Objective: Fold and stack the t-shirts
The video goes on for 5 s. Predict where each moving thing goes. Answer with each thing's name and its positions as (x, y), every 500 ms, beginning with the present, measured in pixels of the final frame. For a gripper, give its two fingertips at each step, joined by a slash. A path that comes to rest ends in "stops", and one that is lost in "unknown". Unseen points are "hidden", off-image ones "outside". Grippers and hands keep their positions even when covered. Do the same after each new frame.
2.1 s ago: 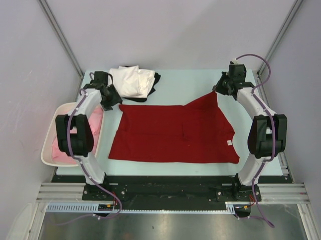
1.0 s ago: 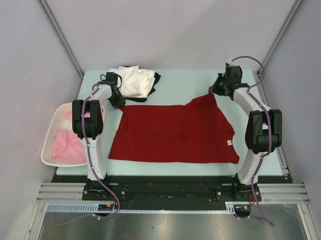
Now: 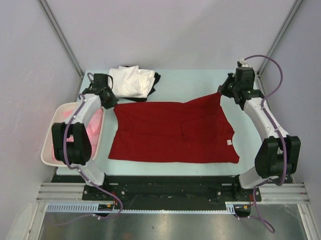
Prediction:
red t-shirt: (177, 131) (176, 138) (175, 144) (176, 144) stops
robot's left gripper: (115, 105)/(115, 105) (114, 120)/(114, 120) (114, 138)/(115, 137) (111, 139)/(123, 129) (115, 130)/(128, 120) (116, 129)/(128, 119) (116, 130)/(129, 120) (116, 130)/(129, 121) (117, 131)/(130, 122) stops
robot's right gripper: (220, 89)/(220, 89) (229, 109)/(229, 109) (229, 134)/(229, 134) (210, 137)/(227, 144) (197, 131)/(213, 134) (193, 136)/(208, 138) (198, 136)/(202, 137) (199, 139)/(199, 139) (191, 157)/(191, 157) (177, 151)/(193, 147) (159, 144)/(174, 141)

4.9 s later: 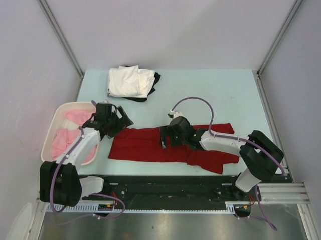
red t-shirt: (177, 146) (177, 146) (177, 146) (177, 146) (177, 146) (177, 146) (178, 142) (178, 136) (179, 129) (181, 123) (182, 116)
robot's left gripper: (119, 132)/(132, 123) (119, 132)/(132, 123) (120, 132)/(133, 123) (125, 137)/(139, 129) (133, 141)/(146, 134) (134, 142)/(147, 135) (134, 144)/(147, 137) (133, 144)/(146, 137) (133, 142)/(146, 135) (134, 140)/(148, 134) (135, 139)/(148, 133)
robot's right gripper: (160, 144)/(175, 140) (155, 159)/(169, 152) (174, 132)/(191, 130) (218, 127)/(233, 138) (213, 144)/(227, 156) (215, 153)/(227, 166) (219, 154)/(219, 155) (221, 144)/(221, 144) (222, 119)/(222, 119) (212, 90)/(212, 90) (210, 84)/(223, 89)

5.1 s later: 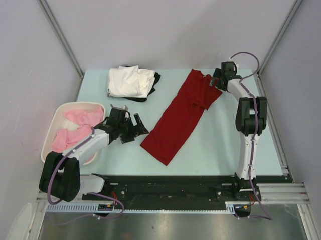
red t-shirt: (182, 116) (182, 116) (182, 116) (186, 119) (189, 124) (188, 125) stops
robot's left gripper: (135, 139)/(148, 132) (132, 140)/(146, 134) (146, 143)/(156, 139) (158, 154)/(158, 154) (178, 164)/(178, 164) (174, 161)/(178, 160) (153, 168)/(168, 166) (148, 164)/(163, 161) (147, 165)/(162, 161) (156, 164)/(169, 161) (160, 166)/(164, 166)
robot's right gripper: (214, 85)/(228, 90) (211, 95)/(228, 101) (205, 111)/(222, 115) (206, 120)/(223, 123) (205, 125)/(223, 128) (198, 138)/(216, 139) (191, 154)/(208, 154) (184, 167)/(199, 169) (182, 170)/(191, 172) (193, 178)/(199, 179) (191, 178)/(200, 180)

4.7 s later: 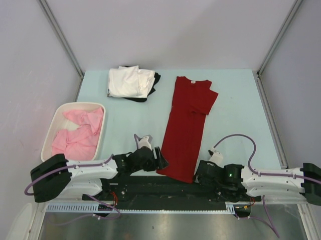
red t-shirt: (187, 127) (187, 127) (187, 127) (187, 127) (188, 123) (190, 117) (191, 112) (191, 110) stops
robot's left gripper: (158, 164)/(168, 163) (162, 167)/(163, 167) (163, 168)/(163, 167) (162, 168)/(163, 168) (162, 168)/(162, 167) (168, 155)/(169, 155) (176, 128)/(177, 128) (176, 115)/(176, 114) (173, 113)/(179, 110) (163, 93)/(173, 86) (158, 129)/(169, 123)
robot's right gripper: (193, 179)/(201, 181) (191, 177)/(200, 180) (190, 177)/(199, 180) (187, 175)/(196, 178) (190, 176)/(190, 176) (192, 165)/(192, 165) (209, 136)/(209, 136) (204, 125)/(204, 125) (203, 119)/(204, 120) (208, 93)/(216, 104) (196, 121)/(209, 128)

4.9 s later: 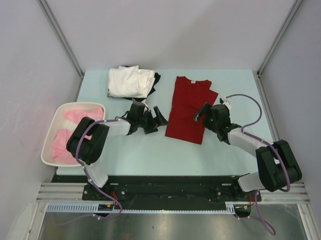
red t-shirt: (191, 109) (191, 109) (191, 110) (191, 111) (191, 114) (186, 125) (183, 128) (182, 120) (182, 118) stops
robot's left gripper: (157, 129)/(168, 123) (166, 131)/(175, 127) (172, 134)/(172, 134) (174, 136)/(174, 136) (175, 140)/(175, 140) (178, 156)/(178, 156) (178, 159)/(178, 159) (172, 127)/(172, 127) (172, 110)/(172, 110) (162, 106)/(170, 101) (149, 106)/(161, 99)
robot's right gripper: (195, 116)/(207, 123) (200, 125)/(213, 133) (200, 134)/(213, 141) (194, 134)/(201, 138) (200, 143)/(202, 144) (200, 154)/(200, 154) (198, 151)/(198, 151) (198, 122)/(198, 122) (192, 104)/(192, 104) (187, 100)/(190, 101) (198, 85)/(212, 91)

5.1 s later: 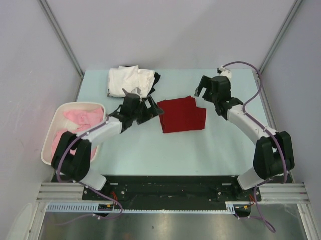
red t-shirt: (182, 116) (182, 116) (182, 116) (182, 116) (182, 116) (181, 116) (181, 118) (181, 120) (181, 124) (181, 122) (172, 97)
robot's left gripper: (150, 118)/(162, 111) (149, 142)/(159, 134) (143, 140)/(151, 130) (148, 135)/(155, 124) (151, 132)/(157, 122) (158, 137)/(163, 126) (165, 135)/(169, 125) (169, 130)/(173, 120) (170, 129)/(174, 120) (172, 125)/(172, 124) (171, 90)/(171, 89)
robot's right gripper: (197, 91)/(212, 95) (177, 137)/(191, 126) (188, 144)/(192, 130) (184, 133)/(188, 121) (186, 127)/(186, 127) (185, 129)/(185, 128) (185, 128)/(185, 128) (185, 128)/(185, 128) (184, 132)/(184, 132) (184, 143)/(190, 128) (189, 133)/(203, 122)

